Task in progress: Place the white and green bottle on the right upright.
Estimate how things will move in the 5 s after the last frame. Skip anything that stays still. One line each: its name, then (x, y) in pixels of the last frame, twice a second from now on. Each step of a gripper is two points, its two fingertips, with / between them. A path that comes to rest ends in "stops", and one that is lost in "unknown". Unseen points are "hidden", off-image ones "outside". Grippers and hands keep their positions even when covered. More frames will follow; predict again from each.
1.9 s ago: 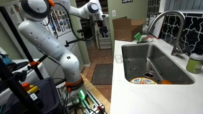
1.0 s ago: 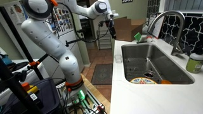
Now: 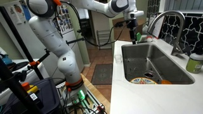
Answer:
gripper: (135, 44)/(136, 41) (144, 49)/(147, 45) (158, 62)/(167, 57) (165, 66)/(178, 61) (169, 68)/(184, 64) (187, 78)/outside (199, 83)/outside (198, 83)/outside outside outside outside

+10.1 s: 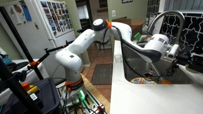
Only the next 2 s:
gripper: outside outside (199, 63)/(192, 53) (187, 58)/(180, 49) (191, 52)/(184, 44)

